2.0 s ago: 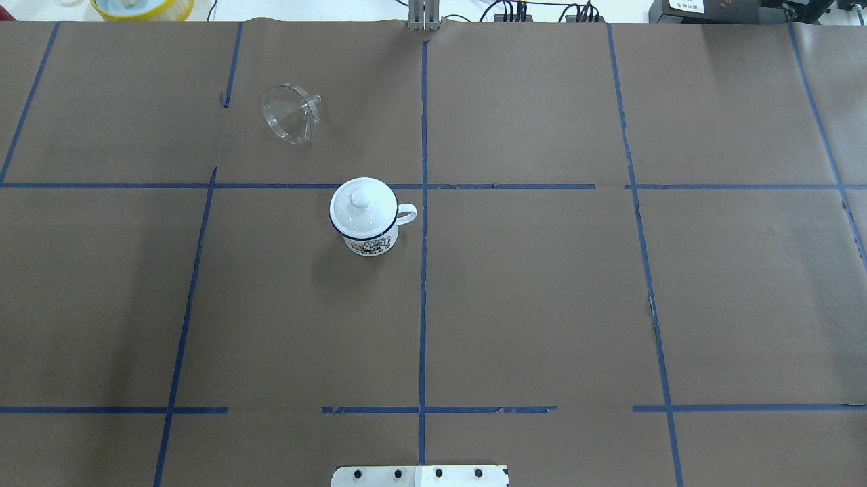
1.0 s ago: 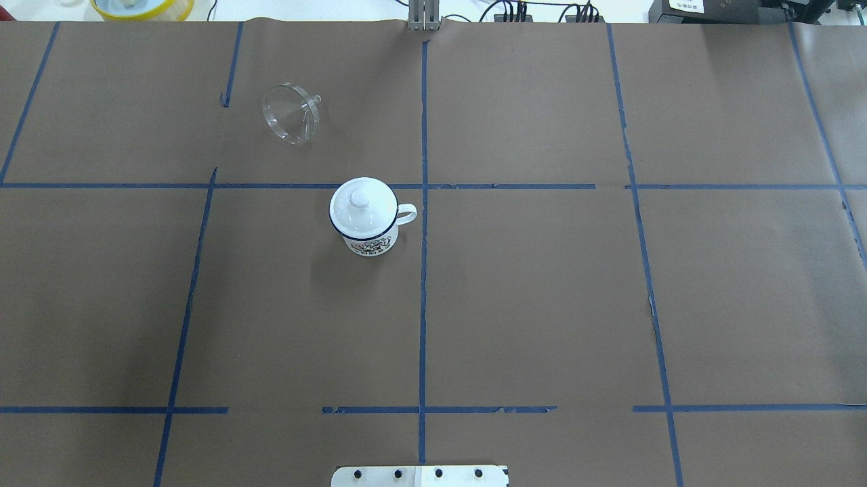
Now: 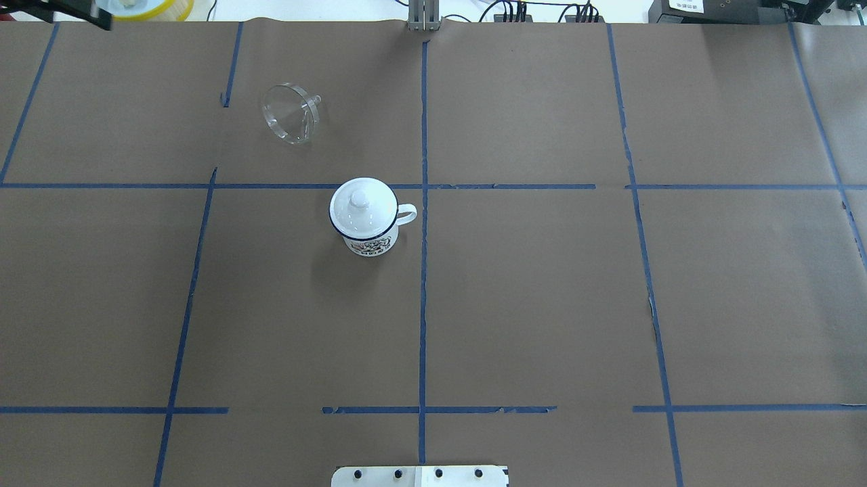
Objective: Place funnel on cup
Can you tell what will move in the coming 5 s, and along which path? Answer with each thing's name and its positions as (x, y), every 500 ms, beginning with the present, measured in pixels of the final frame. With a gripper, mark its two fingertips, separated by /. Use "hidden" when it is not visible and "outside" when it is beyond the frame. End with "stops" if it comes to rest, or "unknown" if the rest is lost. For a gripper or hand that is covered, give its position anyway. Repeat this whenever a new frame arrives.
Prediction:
white lid with knob: (363, 207) (363, 207) (363, 207) (363, 207) (363, 207) (363, 207) (363, 207) (363, 207) (363, 207) (361, 206) (346, 201)
robot's left gripper: (63, 20)/(116, 27) (263, 110)/(323, 106) (320, 176)/(376, 168) (333, 202)/(386, 195) (340, 203)/(387, 197) (340, 200)/(387, 194) (337, 194)/(384, 188) (335, 194)/(380, 189) (346, 196)/(371, 193) (350, 196)/(370, 193) (336, 180)/(358, 177)

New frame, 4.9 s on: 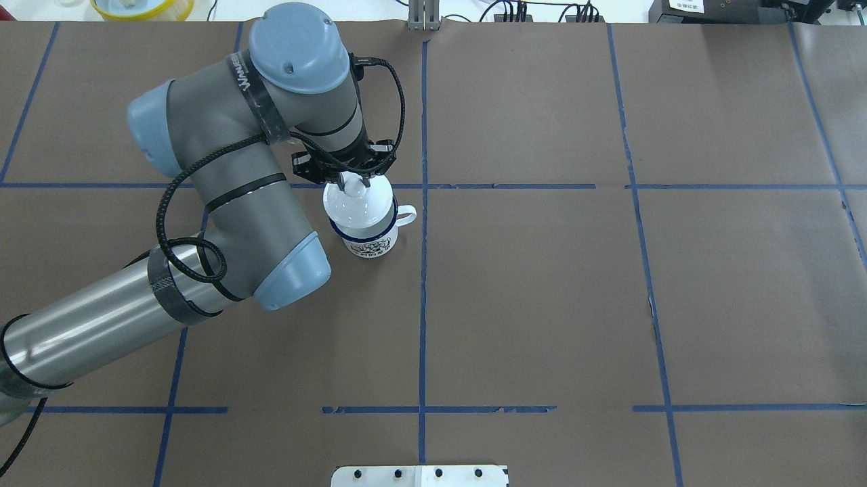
white lid with knob: (358, 202) (319, 207) (291, 256) (293, 272) (295, 288) stops
robot's left gripper: (344, 185)/(365, 182) (297, 189)/(320, 187) (277, 241)/(298, 240) (279, 271)/(299, 271) (281, 273)/(302, 273) (269, 262)/(318, 262) (256, 192)/(308, 176) (265, 152)/(297, 112) (265, 129)/(287, 85) (271, 118)/(290, 77) (278, 103)/(294, 68)

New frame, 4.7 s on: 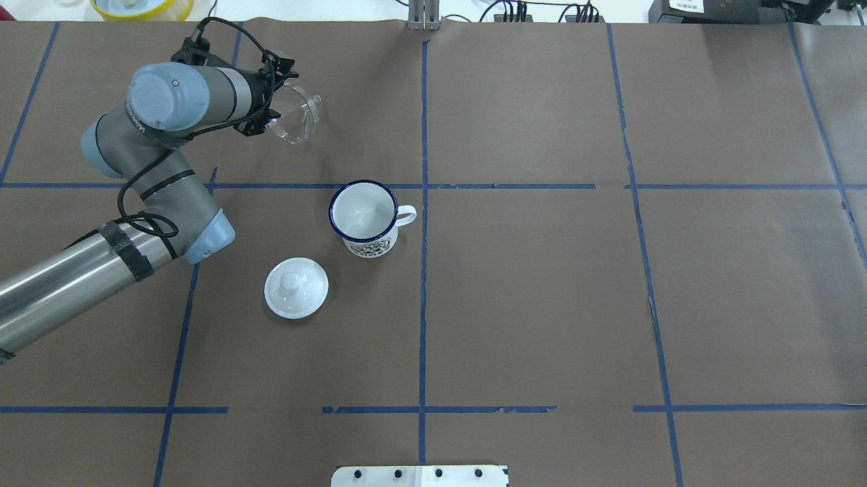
clear glass funnel: (291, 114) (291, 114) (296, 108) (311, 88) (354, 68) hidden hidden hidden hidden hidden (362, 210)
robot's left gripper: (275, 113)/(293, 74) (282, 96)/(293, 70) (294, 82)/(297, 76) (315, 57)/(316, 55) (374, 32)/(375, 30) (388, 83)/(390, 82) (389, 165)/(391, 164) (387, 177)/(389, 176) (386, 190)/(388, 189) (378, 194)/(396, 185) (300, 157)/(358, 145)

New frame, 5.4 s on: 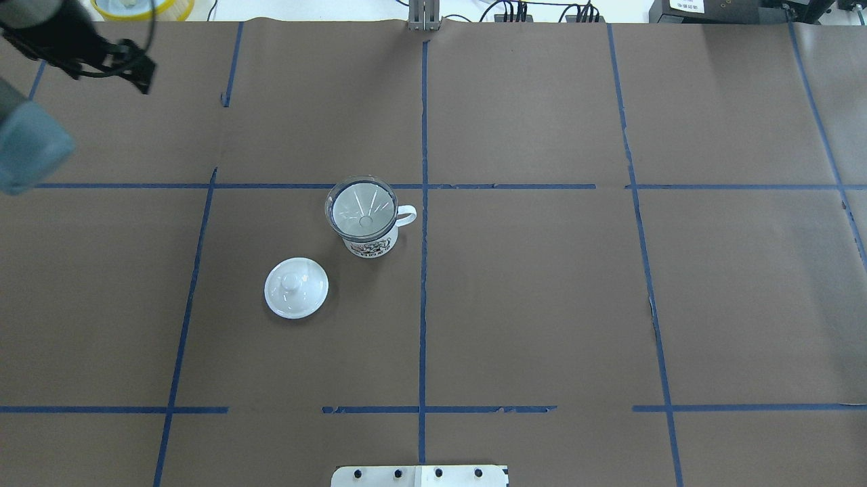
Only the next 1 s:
robot's left gripper: (80, 77)/(144, 91) outside outside

